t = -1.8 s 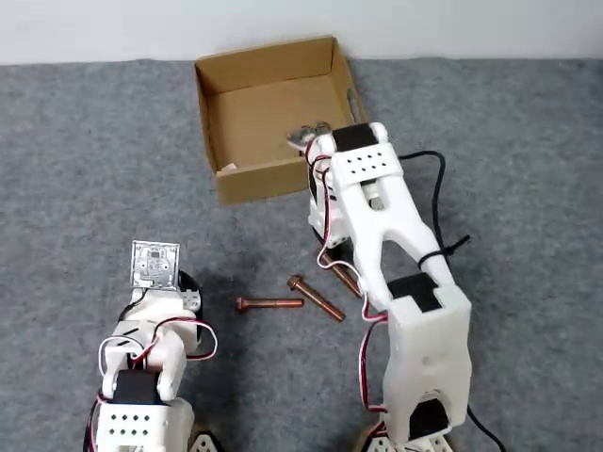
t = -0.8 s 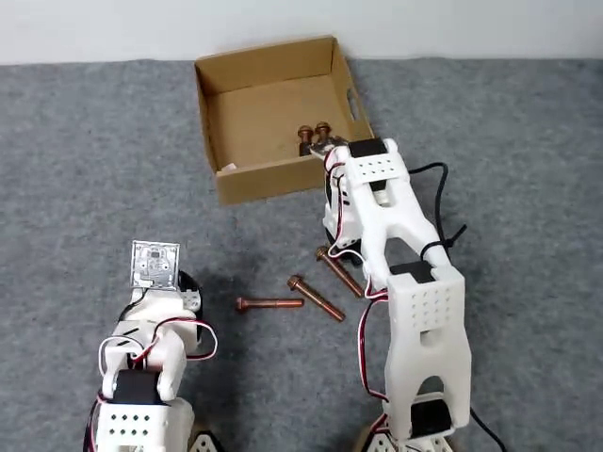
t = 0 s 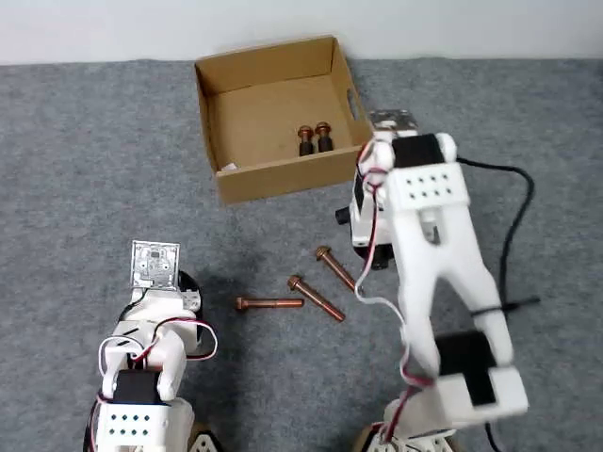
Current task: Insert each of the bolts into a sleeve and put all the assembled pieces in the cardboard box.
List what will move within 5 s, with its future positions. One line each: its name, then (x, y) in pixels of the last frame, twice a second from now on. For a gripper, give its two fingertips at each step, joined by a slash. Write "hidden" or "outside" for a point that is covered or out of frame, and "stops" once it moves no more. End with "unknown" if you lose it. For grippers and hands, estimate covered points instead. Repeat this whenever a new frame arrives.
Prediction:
copper bolt: (339, 271) (339, 271) (339, 271) (339, 271) (339, 271) (339, 271) (338, 271) (325, 270) (311, 253) (296, 229) (280, 222)
black sleeve: (379, 256) hidden hidden (436, 302) (435, 300) (435, 300) (435, 300) (435, 300) (427, 297) (407, 288) (359, 279)
left gripper: (177, 275)/(185, 275) (185, 274)/(193, 275) (203, 261)/(213, 261) (232, 245)/(246, 244) (287, 234)/(308, 232) (307, 249)/(334, 247) (318, 258)/(339, 256) (315, 257)/(329, 256) (304, 236)/(317, 235) (289, 210)/(303, 210) (264, 204)/(282, 202)
right gripper: (370, 257)/(388, 255) (402, 271)/(420, 273) (415, 286)/(435, 291) (422, 297)/(444, 305) (422, 297)/(445, 306) (422, 297)/(445, 307) (422, 298)/(445, 307) (422, 298)/(445, 307) (413, 296)/(436, 303) (392, 288)/(417, 292) (346, 279)/(370, 277)

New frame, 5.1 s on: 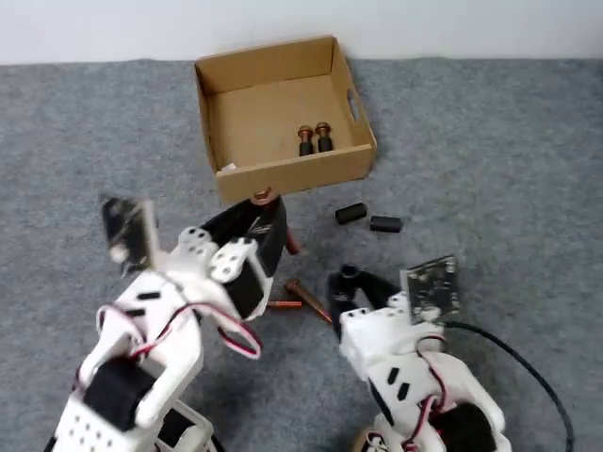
copper bolt: (277, 221) (277, 246) (290, 259) (299, 272) (303, 280) (318, 274) (358, 253) (358, 224) (332, 183) (306, 143) hidden
black sleeve: (349, 278) (301, 279) (302, 279) (303, 280) (304, 280) (316, 274) (358, 252) (364, 230) hidden hidden hidden
left gripper: (258, 203)/(277, 202) (251, 226)/(272, 227) (267, 238)/(288, 242) (278, 250)/(308, 261) (271, 252)/(313, 269) (235, 235)/(269, 246) (175, 236)/(183, 237) (182, 263)/(190, 264) (178, 266)/(186, 267) (174, 268)/(182, 270) (172, 269)/(180, 271)
right gripper: (335, 277)/(360, 274) (288, 282)/(311, 267) (290, 282)/(311, 265) (291, 283)/(311, 264) (291, 284)/(311, 264) (303, 277)/(324, 259) (345, 247)/(370, 243) (343, 219)/(369, 217) (320, 180)/(342, 178) (297, 141)/(316, 138) (290, 140)/(313, 135)

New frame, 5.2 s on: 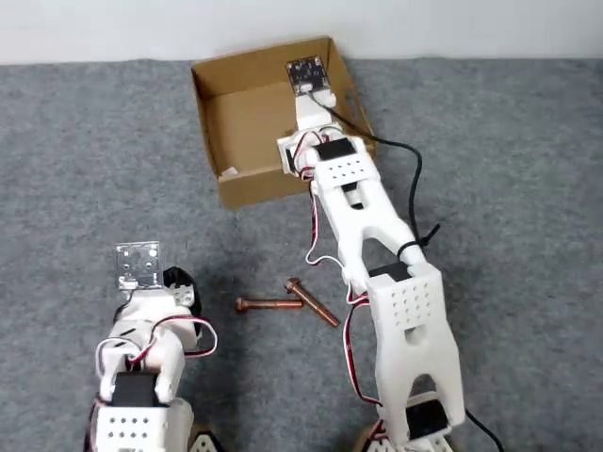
black sleeve: hidden hidden hidden (385, 224) (385, 224) hidden hidden (393, 224) (404, 255) hidden (440, 307)
left gripper: (172, 269)/(180, 271) (172, 269)/(180, 271) (172, 269)/(180, 271) (168, 269)/(175, 271) (168, 269)/(175, 271) (168, 269)/(175, 271) (169, 269)/(177, 271) (172, 269)/(180, 271) (179, 267)/(187, 269) (200, 265)/(209, 266) (237, 266)/(251, 265)
right gripper: (292, 151)/(318, 144) (303, 140)/(332, 134) (330, 158)/(356, 148) (381, 215)/(396, 192) (381, 236)/(393, 209) (377, 245)/(389, 218) (380, 246)/(392, 222) (388, 231)/(400, 216) (399, 258)/(416, 250) (417, 282)/(437, 286) (426, 303)/(448, 314)

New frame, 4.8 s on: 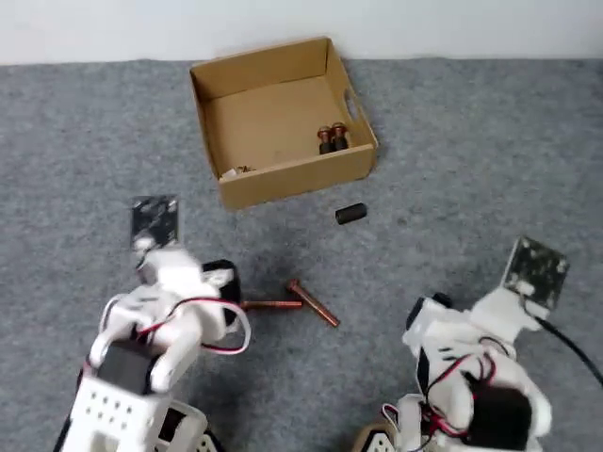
copper bolt: (312, 302) (312, 302) (312, 302) (315, 301) (325, 295) (328, 294) (335, 290) (317, 273) (326, 250) (317, 248) (304, 248)
black sleeve: (438, 305) (442, 311) (442, 311) (442, 311) (442, 311) (442, 311) (442, 311) (442, 311) (443, 307) (420, 285) (376, 273)
left gripper: (219, 264)/(229, 264) (266, 268)/(285, 267) (279, 292)/(309, 285) (288, 290)/(318, 286) (305, 277)/(336, 274) (311, 281)/(344, 278) (324, 283)/(340, 282) (309, 262)/(322, 261) (319, 230)/(333, 230) (311, 232)/(325, 233) (291, 232)/(309, 234)
right gripper: (424, 300)/(447, 312) (429, 306)/(450, 318) (429, 306)/(450, 318) (429, 306)/(450, 318) (429, 306)/(450, 318) (429, 306)/(450, 318) (429, 306)/(450, 318) (429, 306)/(450, 318) (428, 305)/(452, 315) (405, 286)/(430, 290) (362, 276)/(387, 276)

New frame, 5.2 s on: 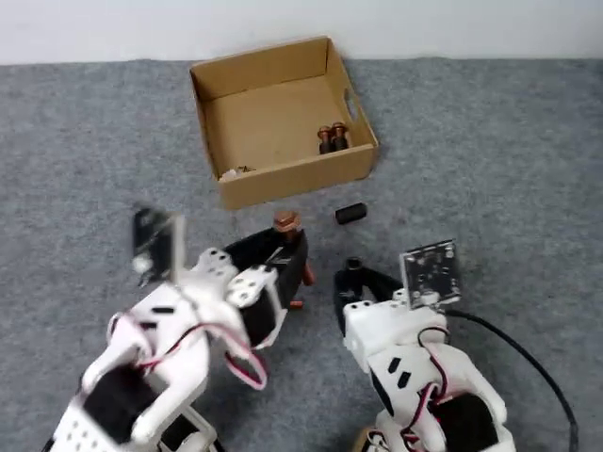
copper bolt: (298, 248) (275, 250) (271, 243) (277, 242) (280, 239) (289, 257) (299, 277) (310, 276) (358, 250) (345, 193) (310, 106)
black sleeve: (353, 270) (315, 273) (305, 273) (305, 272) (305, 272) (304, 276) (303, 280) (309, 274) (358, 248) (345, 191) (309, 100)
left gripper: (281, 232)/(301, 234) (253, 236)/(277, 237) (246, 228)/(269, 227) (252, 226)/(274, 225) (256, 223)/(278, 219) (264, 240)/(293, 242) (273, 258)/(309, 267) (247, 254)/(285, 262) (185, 249)/(192, 251) (170, 261)/(177, 262) (171, 266)/(179, 267)
right gripper: (340, 275)/(365, 272) (303, 280)/(325, 266) (291, 278)/(315, 261) (291, 277)/(314, 260) (290, 277)/(314, 260) (290, 279)/(313, 261) (289, 281)/(312, 261) (294, 277)/(318, 258) (345, 242)/(372, 238) (332, 186)/(356, 185) (296, 96)/(319, 95)

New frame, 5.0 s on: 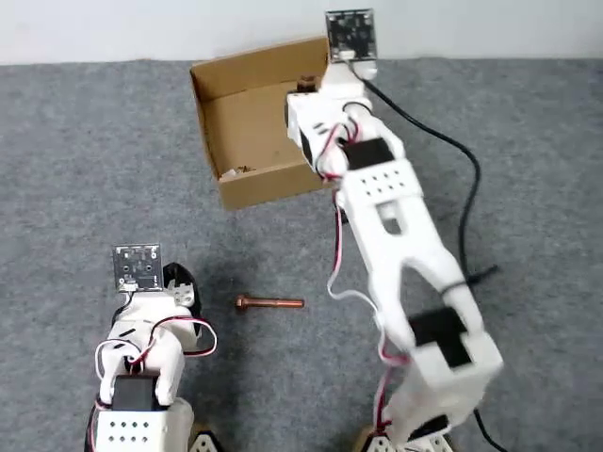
copper bolt: (310, 106) (301, 146) hidden hidden (305, 155) stops
black sleeve: (309, 100) hidden hidden hidden (306, 158) hidden hidden hidden hidden hidden hidden
black sleeve: (351, 214) hidden hidden hidden (351, 214) (347, 214) (341, 213) (335, 213) hidden hidden hidden
right gripper: (296, 96)/(319, 95) (293, 148)/(311, 143) (290, 153)/(316, 144) (305, 167)/(330, 152) (340, 201)/(357, 179) (352, 219)/(365, 195) (346, 224)/(357, 199) (339, 228)/(350, 203) (326, 248)/(336, 221) (314, 261)/(324, 235) (306, 267)/(316, 245)

